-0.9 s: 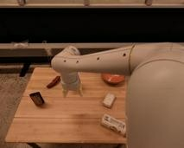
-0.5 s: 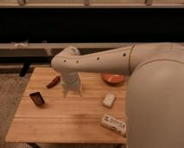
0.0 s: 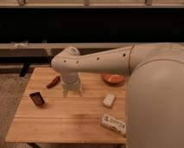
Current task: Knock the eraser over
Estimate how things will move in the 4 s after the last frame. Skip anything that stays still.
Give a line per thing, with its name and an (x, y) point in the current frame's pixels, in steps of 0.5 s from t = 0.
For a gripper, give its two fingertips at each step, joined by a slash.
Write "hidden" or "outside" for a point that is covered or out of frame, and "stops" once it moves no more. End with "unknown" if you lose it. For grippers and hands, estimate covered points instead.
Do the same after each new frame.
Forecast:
black eraser: (37, 99) (37, 99) (37, 99) (37, 99) (37, 99) (37, 99) (37, 99) (37, 98) (40, 92)
robot's right gripper: (64, 98)/(82, 96) (64, 98)/(82, 96) (64, 98)/(82, 96) (64, 98)/(82, 96) (63, 99)/(81, 96) (46, 106)/(64, 100) (36, 107)/(53, 99) (32, 102)/(49, 95) (32, 93)/(49, 88)

